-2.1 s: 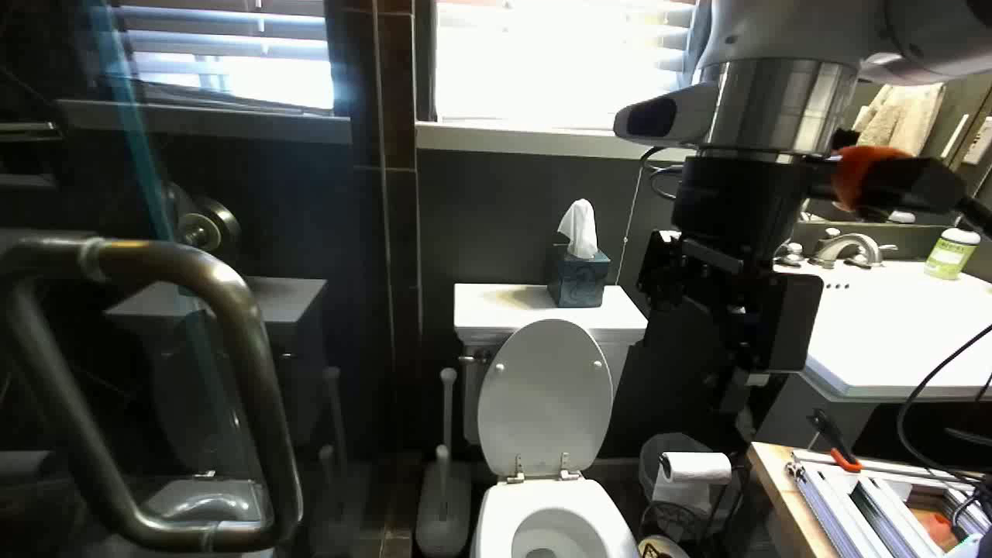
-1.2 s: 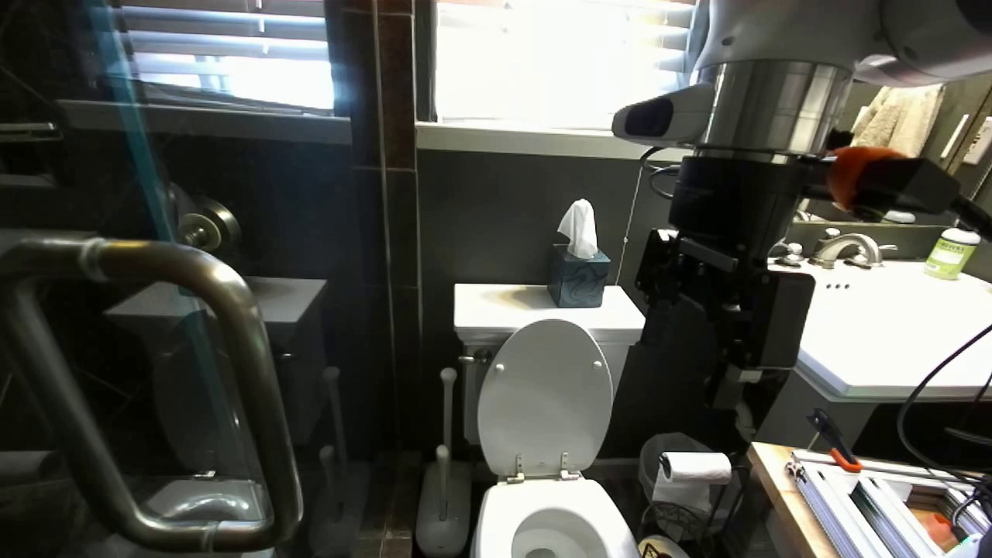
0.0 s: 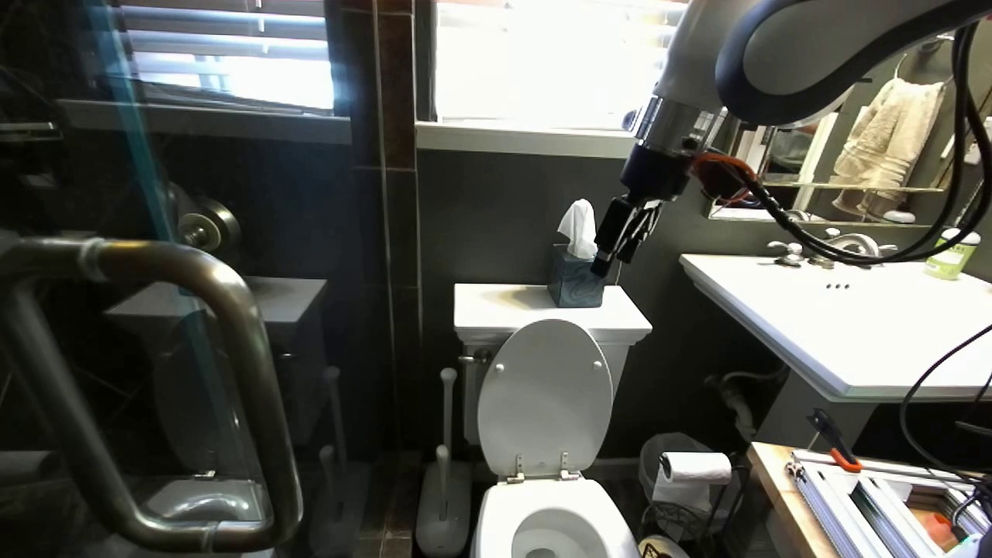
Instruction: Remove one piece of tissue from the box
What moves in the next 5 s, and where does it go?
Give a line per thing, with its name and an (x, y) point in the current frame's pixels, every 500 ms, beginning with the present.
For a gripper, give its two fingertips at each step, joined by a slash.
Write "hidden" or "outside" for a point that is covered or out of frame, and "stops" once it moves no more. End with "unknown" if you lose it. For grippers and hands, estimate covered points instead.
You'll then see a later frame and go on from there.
white tissue: (578, 229) (578, 229) (578, 229) (578, 229) (578, 229) (577, 230) (573, 231) (571, 225) (579, 209) (599, 195) (639, 195)
gripper: (623, 259)/(599, 272) (611, 242)/(579, 255) (622, 230)/(585, 239) (618, 221)/(578, 224) (614, 216)/(574, 218) (601, 212)/(567, 211) (574, 219)/(561, 217) (574, 198)/(573, 198) (588, 176)/(587, 176) (621, 156)/(621, 156) (667, 152)/(667, 152)

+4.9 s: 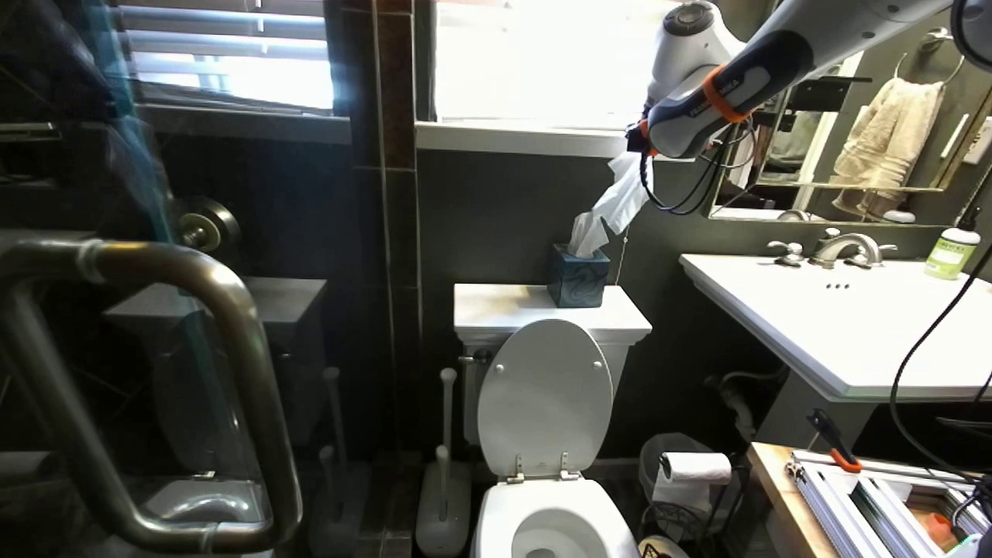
white tissue: (623, 192) (684, 205) (737, 221) (739, 261) (733, 276) hidden hidden hidden hidden hidden (719, 284)
gripper: (652, 152)/(652, 152) (710, 156)/(710, 156) (756, 176)/(755, 176) (763, 223)/(763, 223) (767, 247)/(766, 247) (760, 259)/(758, 261) (759, 248)/(742, 266) (750, 242)/(721, 269) (742, 256)/(714, 283) (729, 273)/(701, 296) (721, 260)/(692, 280)

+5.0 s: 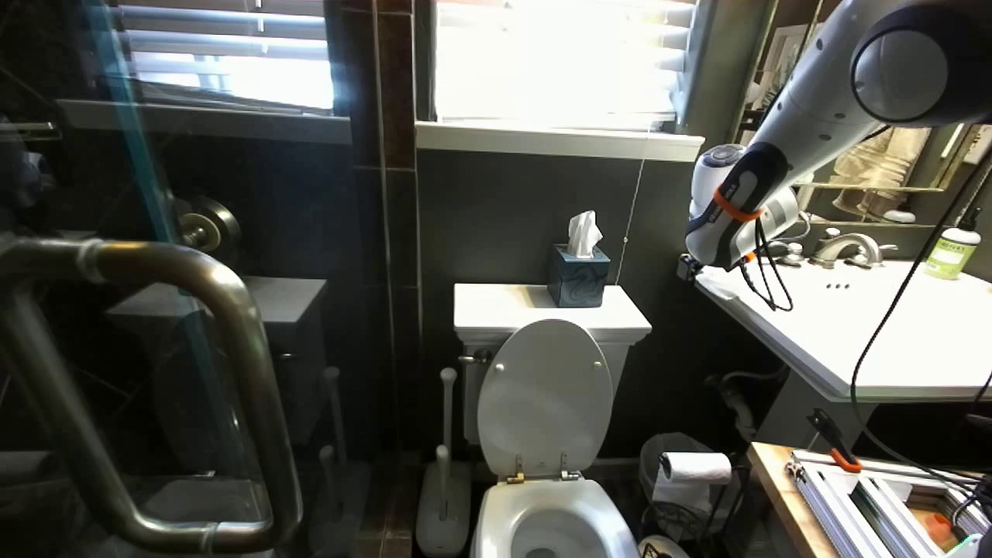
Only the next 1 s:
gripper: (721, 260)/(692, 280) (723, 250)/(694, 268) (700, 229)/(674, 241)

